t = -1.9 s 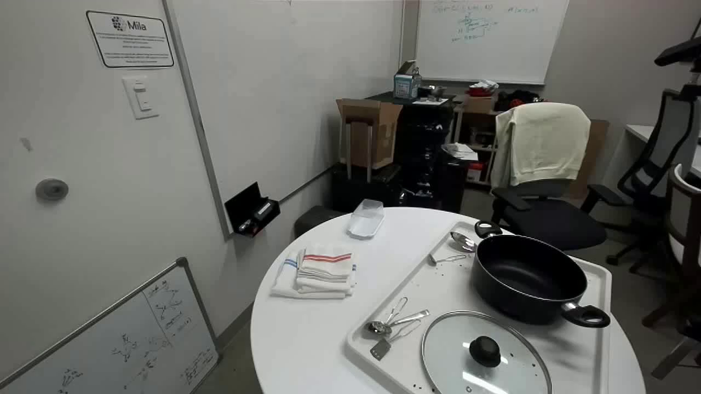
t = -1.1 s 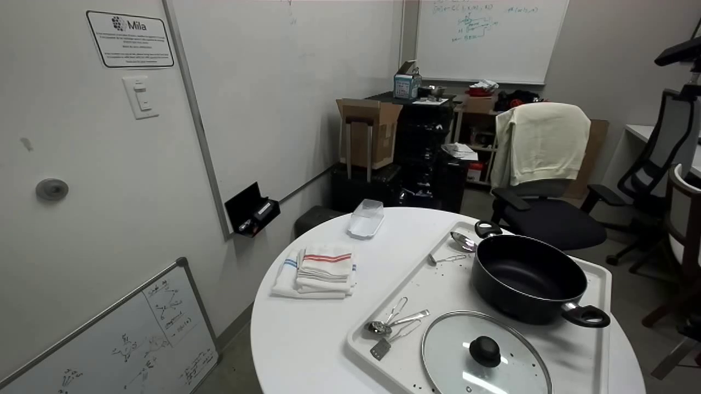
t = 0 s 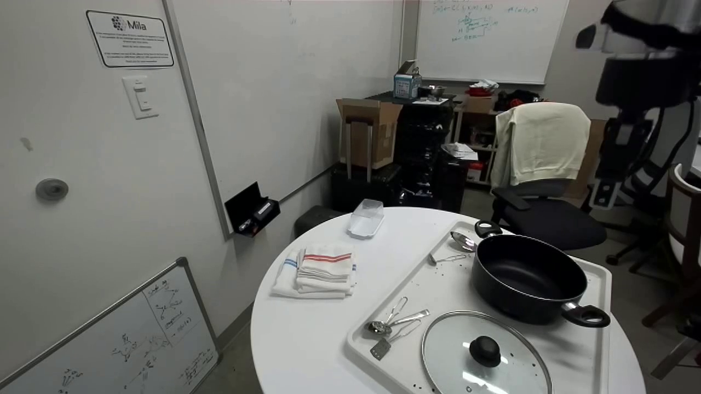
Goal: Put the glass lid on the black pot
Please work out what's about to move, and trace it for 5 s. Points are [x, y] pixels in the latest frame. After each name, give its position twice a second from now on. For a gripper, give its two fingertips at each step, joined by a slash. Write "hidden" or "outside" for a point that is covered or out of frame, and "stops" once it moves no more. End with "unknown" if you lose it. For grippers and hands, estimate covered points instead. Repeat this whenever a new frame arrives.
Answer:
gripper: [605, 181]/[595, 206] [571, 233]/[563, 263] [540, 273]/[532, 305] [518, 298]/[508, 331] [505, 314]/[495, 347] [502, 325]/[491, 360] [498, 331]/[488, 363] [495, 341]/[490, 359] [495, 341]/[489, 359] [496, 339]/[492, 357] [504, 329]/[500, 348]

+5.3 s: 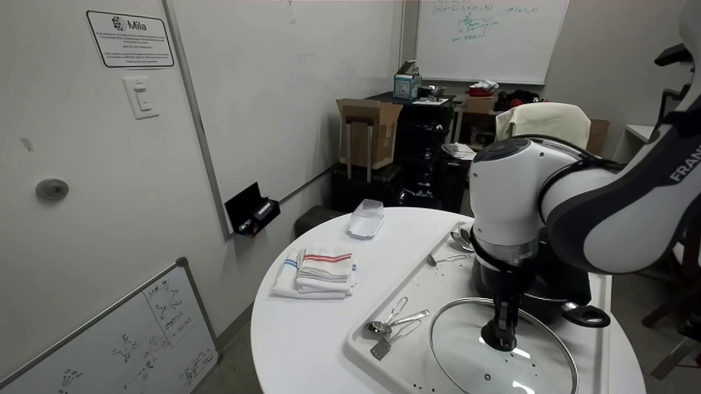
glass lid with black knob: [504, 350] [514, 337] [524, 324] [534, 293] [543, 267] [553, 259] [556, 256] [551, 258] [545, 258] [539, 259] [536, 261]
gripper: [509, 324]/[506, 343] [517, 310]/[515, 329] [529, 294]/[527, 312] [540, 267]/[535, 281] [552, 245]/[544, 256] [564, 237]/[554, 246] [566, 236]/[556, 245] [561, 240]/[550, 248] [555, 241]/[544, 248] [550, 242]/[538, 249] [548, 245]/[537, 252]

